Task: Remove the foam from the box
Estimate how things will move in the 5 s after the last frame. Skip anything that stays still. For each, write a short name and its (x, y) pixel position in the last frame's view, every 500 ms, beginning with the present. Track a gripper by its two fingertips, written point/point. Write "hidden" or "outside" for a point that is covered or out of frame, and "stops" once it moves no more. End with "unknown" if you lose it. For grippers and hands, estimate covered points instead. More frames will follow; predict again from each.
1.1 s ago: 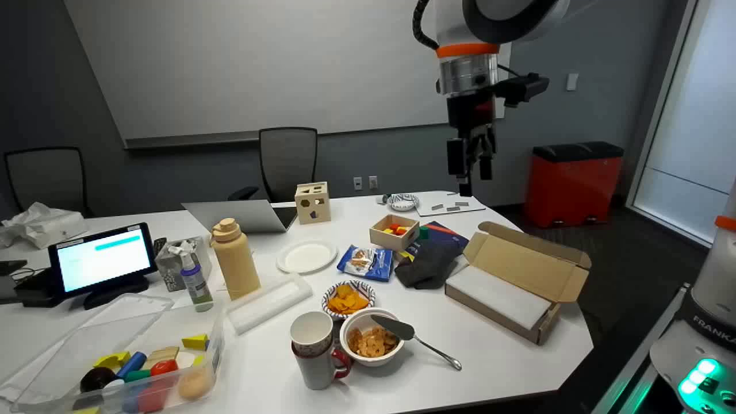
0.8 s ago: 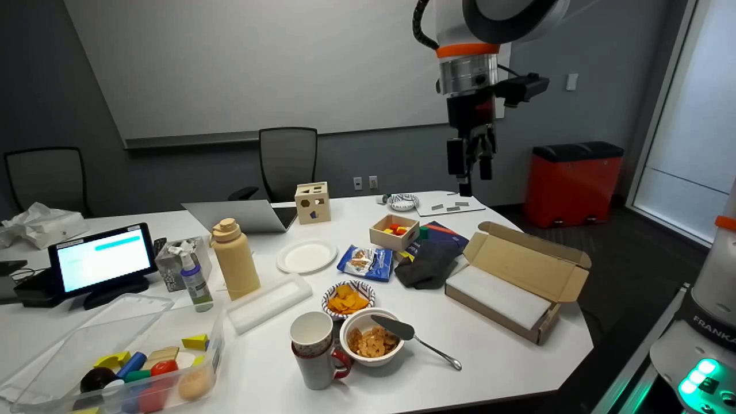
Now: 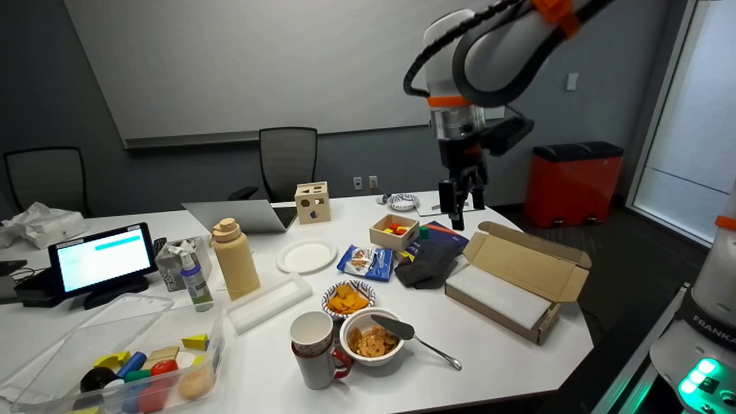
white foam sheet: (498, 296) (498, 296) (498, 296) (498, 296) (498, 296) (497, 295) (493, 289) (487, 276) (470, 271) (452, 278) (434, 291)
gripper: (478, 209)/(460, 229) (474, 241)/(458, 264) (486, 249)/(471, 272) (485, 272)/(472, 296) (486, 286)/(475, 311) (483, 291)/(477, 304) (478, 286)/(477, 290) (472, 270)/(471, 273) (457, 258)/(456, 261) (431, 266)/(429, 269) (420, 273)/(417, 278)

